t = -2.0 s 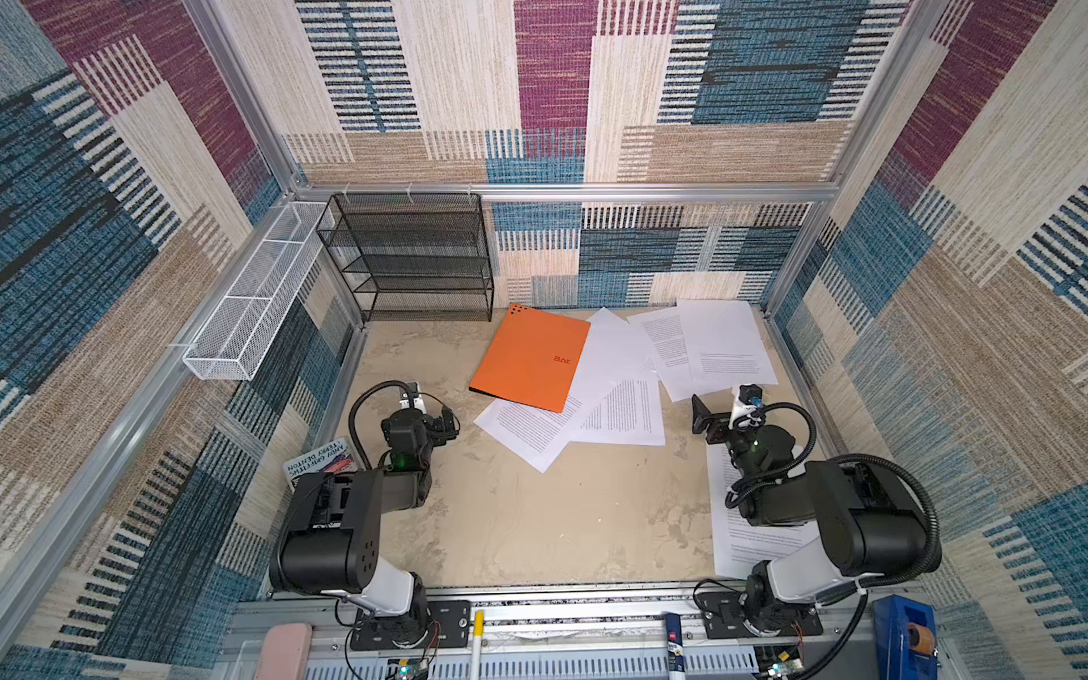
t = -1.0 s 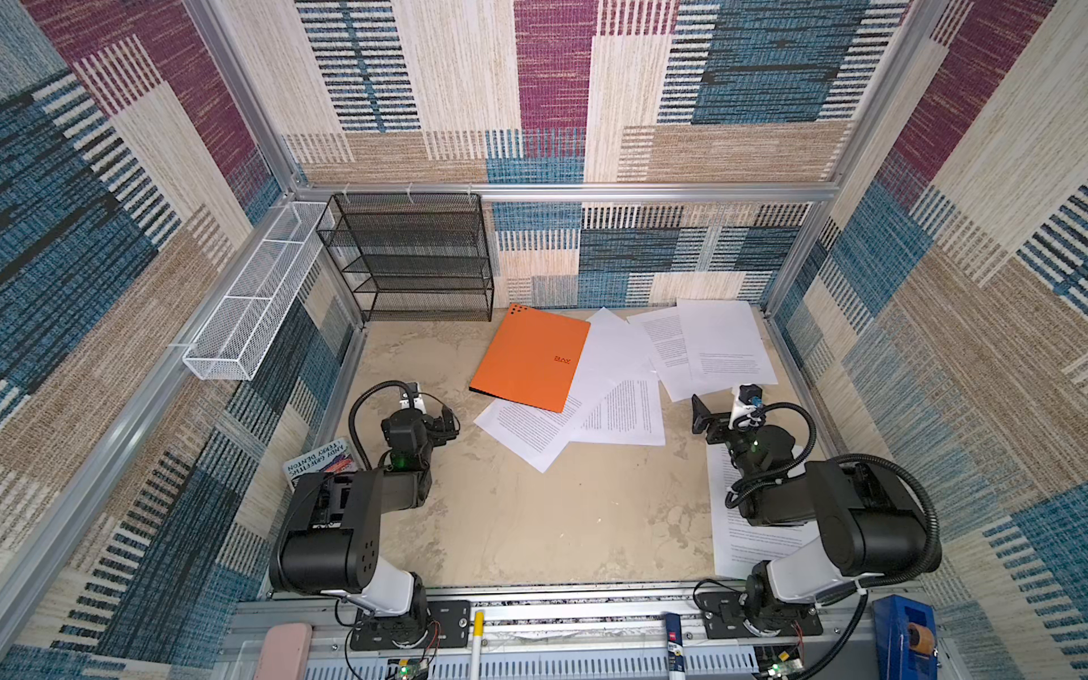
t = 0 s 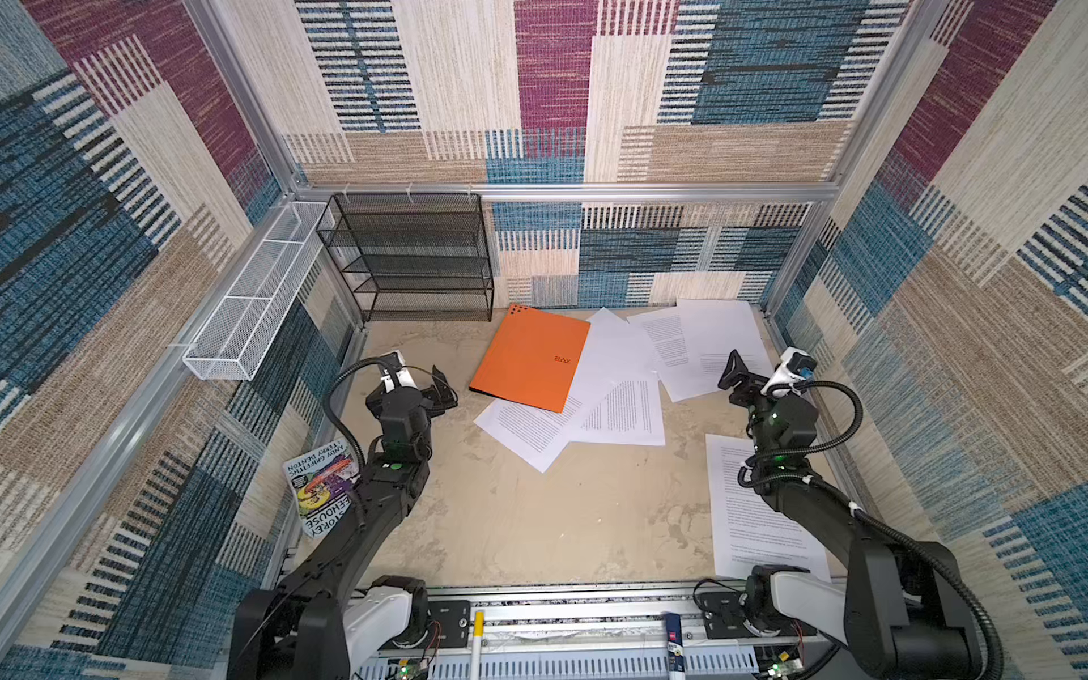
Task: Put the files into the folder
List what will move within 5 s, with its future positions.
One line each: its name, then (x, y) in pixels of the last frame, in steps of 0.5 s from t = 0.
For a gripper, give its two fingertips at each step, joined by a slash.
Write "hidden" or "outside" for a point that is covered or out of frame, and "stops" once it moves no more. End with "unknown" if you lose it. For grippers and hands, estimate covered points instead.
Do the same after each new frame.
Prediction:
orange folder with black interior: (530, 357) (530, 357) (530, 357) (531, 358) (532, 362) (544, 376) (573, 408) (571, 405) (570, 403) (573, 401) (583, 408)
left gripper: (383, 372)/(435, 365) (459, 360)/(471, 384) (483, 346)/(490, 366) (486, 350)/(493, 369) (484, 359)/(493, 379) (495, 372)/(507, 394) (525, 439)/(539, 462) (514, 409)/(525, 427) (499, 380)/(512, 399) (508, 386)/(520, 408) (497, 365)/(513, 384)
right gripper: (733, 350)/(780, 355) (637, 389)/(641, 369) (568, 390)/(565, 374) (556, 390)/(549, 375) (554, 388)/(547, 374) (571, 394)/(564, 381) (610, 449)/(593, 430) (613, 435)/(592, 412) (607, 413)/(583, 390) (605, 403)/(581, 379) (584, 400)/(557, 376)

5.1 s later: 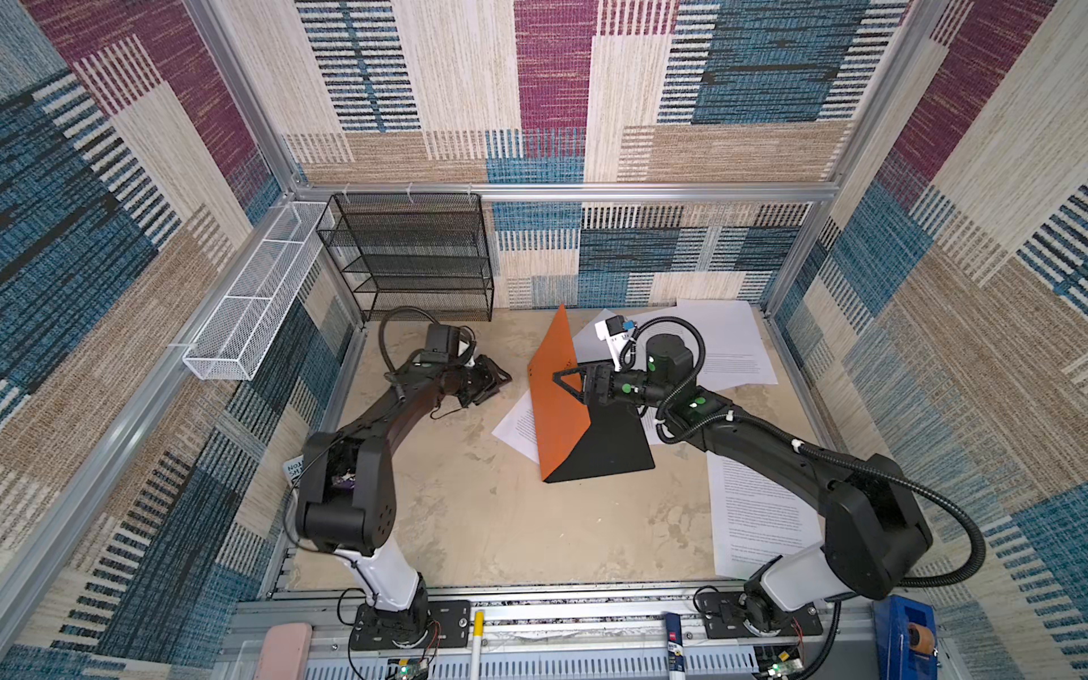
orange folder with black interior: (585, 410) (562, 420) (539, 430) stops
left gripper: (495, 360)/(512, 379) (490, 365)/(502, 386) (484, 371)/(491, 393) (505, 403)/(512, 425) (507, 406)/(513, 427) (502, 408)/(509, 430) (501, 408)/(508, 432) (499, 409)/(508, 432) (496, 408)/(507, 431) (493, 407)/(504, 429) (488, 405)/(501, 428)
right gripper: (580, 399)/(552, 376) (562, 402)/(545, 382) (544, 405)/(537, 388) (554, 440)/(551, 425) stops

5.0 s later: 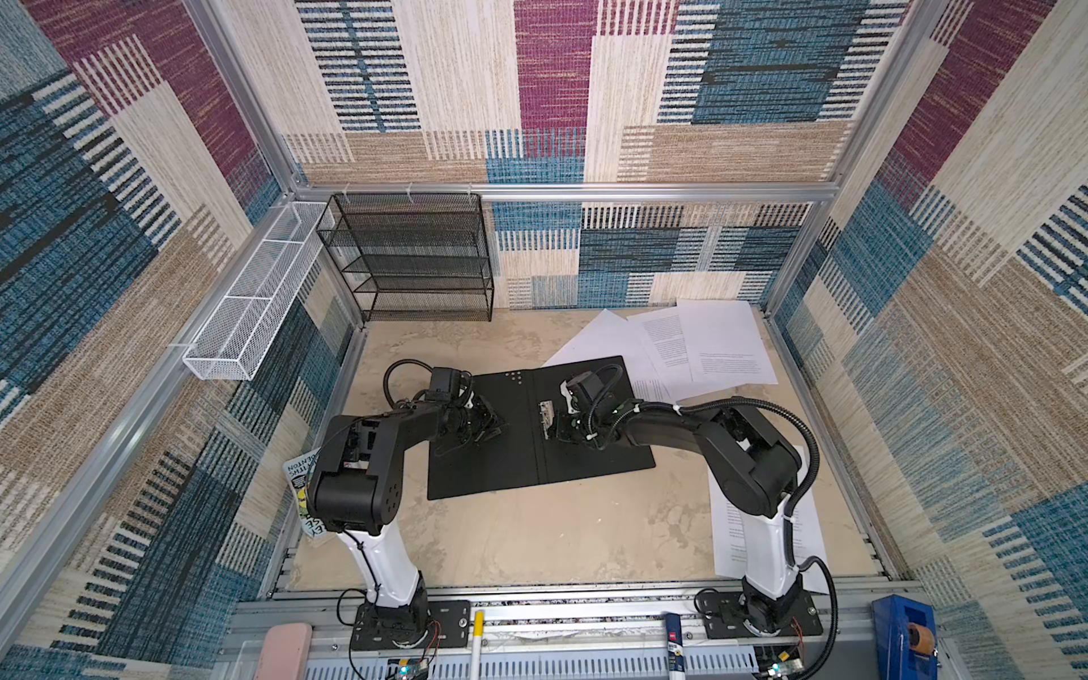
left gripper: (488, 405)/(501, 428) (486, 405)/(500, 428) (486, 405)/(500, 428) (486, 405)/(498, 428) (494, 408)/(492, 435) (492, 408)/(488, 438) (488, 413)/(483, 443) (491, 410)/(483, 444) (491, 410)/(483, 444) (485, 412)/(477, 449) (500, 400)/(496, 435)
right gripper: (552, 439)/(549, 427) (538, 422)/(534, 411) (527, 388)/(525, 375) (561, 437)/(555, 427) (541, 423)/(535, 413) (544, 400)/(540, 391) (573, 406)/(568, 396) (552, 440)/(547, 433) (546, 424)/(541, 416) (532, 389)/(529, 380) (596, 384)/(597, 369)

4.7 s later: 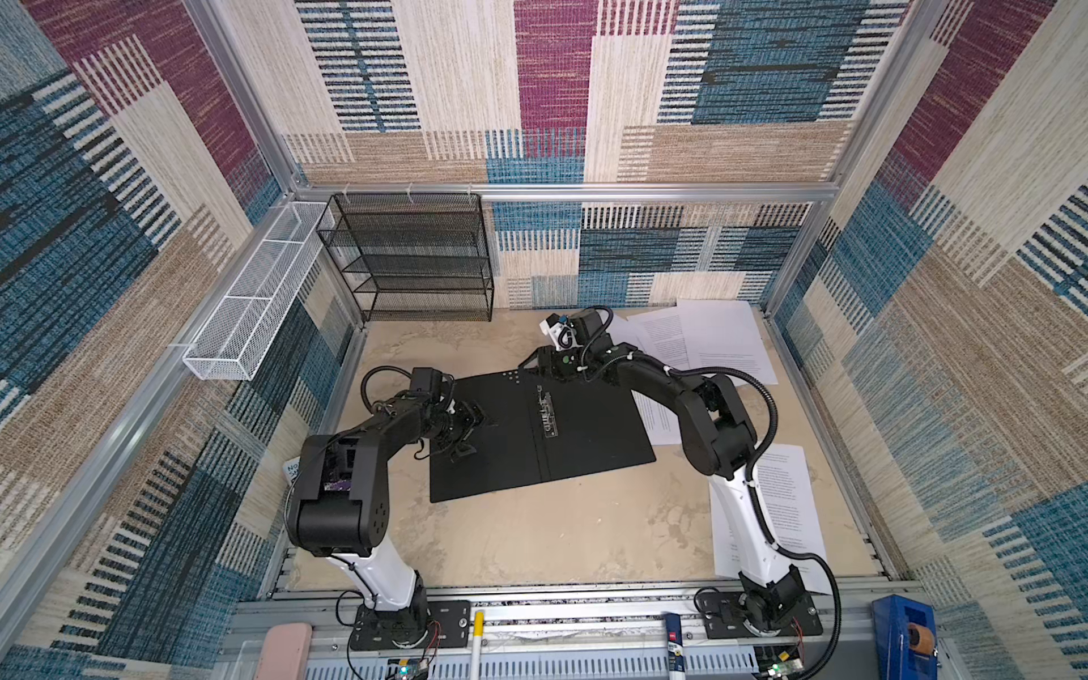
white printed sheet: (765, 507) (765, 507) (765, 507) (736, 489) (721, 480) (709, 473) (698, 466) (693, 464) (684, 461) (674, 458) (668, 455)
left gripper: (481, 413)/(474, 452) (517, 388)/(515, 421) (581, 434)/(581, 462) (597, 441)/(599, 468) (628, 457)/(615, 474) (663, 475)/(632, 482) (695, 493)/(647, 490) (686, 496)/(639, 491) (677, 494)/(629, 488) (668, 492)/(618, 485) (665, 490)/(616, 484)
right gripper: (522, 371)/(519, 364) (662, 396)/(666, 373) (721, 453)/(738, 437) (710, 443)/(727, 474) (713, 443)/(733, 481) (720, 446)/(743, 485) (727, 449)/(754, 488) (736, 446)/(762, 485) (718, 435)/(744, 470) (695, 423)/(722, 453) (684, 435)/(708, 468)

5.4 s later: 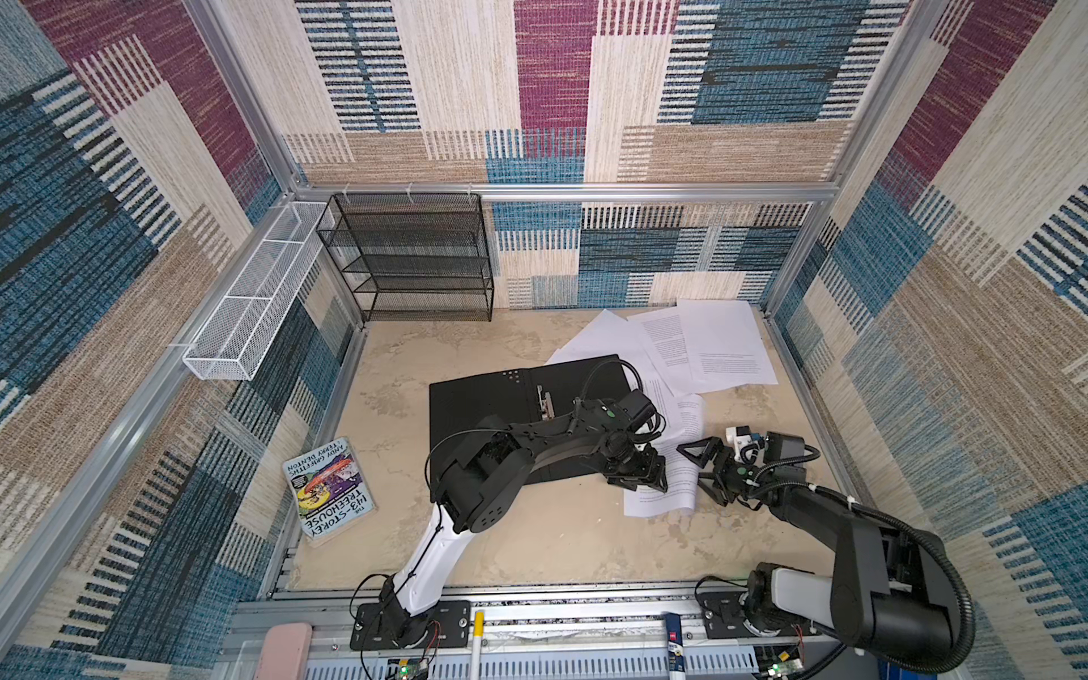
white printed sheet: (663, 454) (666, 452) (670, 454) (670, 456) (670, 456) (677, 452) (707, 429) (700, 389) (617, 371) (599, 407) (595, 416)
left gripper: (665, 490)/(615, 484) (663, 490)/(612, 484) (660, 488)/(609, 483) (660, 488)/(609, 483) (660, 488)/(609, 483) (665, 482)/(616, 477) (653, 452)/(615, 454) (538, 417)/(519, 448) (507, 412)/(488, 450) stops
right gripper: (677, 447)/(699, 483) (678, 437)/(704, 473) (682, 416)/(717, 449) (687, 443)/(716, 469) (697, 448)/(715, 465) (709, 450)/(716, 458) (732, 423)/(735, 429) (704, 367)/(705, 375) (628, 353)/(632, 358) (625, 393)/(628, 398) (623, 404)/(626, 409)

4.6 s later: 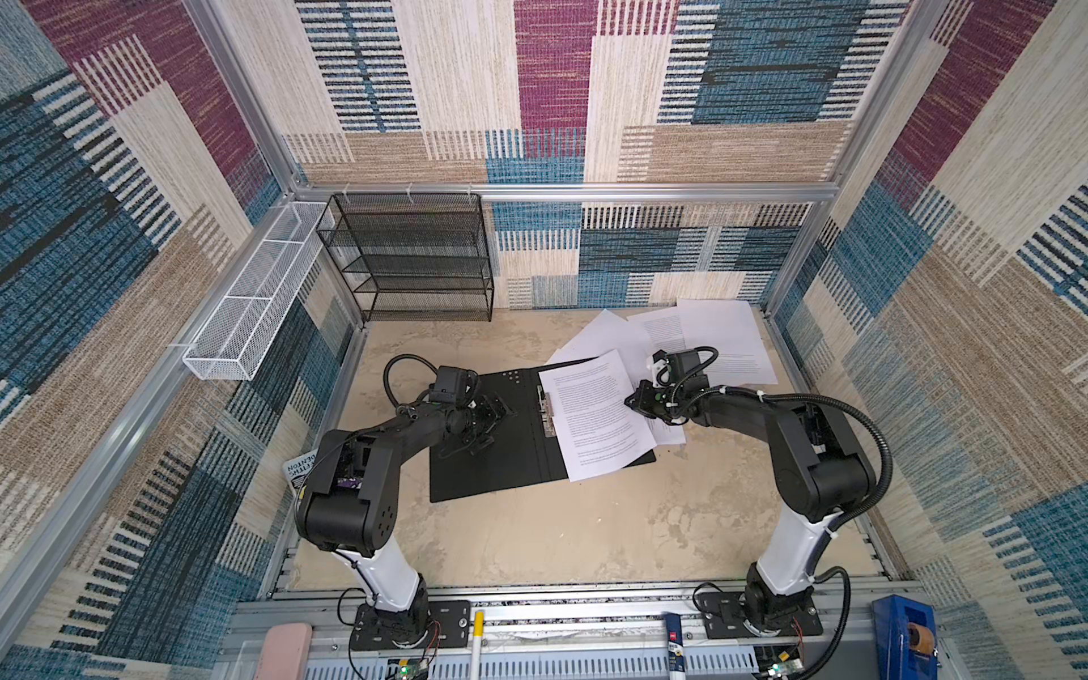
white printed sheet: (634, 398) (634, 398) (634, 398) (634, 398) (634, 398) (634, 398) (634, 398) (634, 398) (636, 399) (649, 405) (673, 430)
left gripper: (505, 408)/(488, 444) (505, 408)/(488, 444) (504, 408)/(488, 443) (503, 407)/(488, 442) (502, 406)/(488, 442) (501, 406)/(488, 442) (501, 406)/(487, 442) (499, 406)/(484, 442) (492, 408)/(475, 444) (481, 411)/(464, 447) (487, 401)/(468, 438)
right gripper: (624, 399)/(627, 405) (622, 405)/(626, 410) (620, 402)/(623, 407) (617, 401)/(621, 406) (613, 398)/(622, 406) (612, 396)/(622, 406) (611, 395)/(622, 406) (614, 391)/(625, 405) (627, 390)/(635, 408) (646, 405)/(655, 423) (679, 420)/(692, 438)

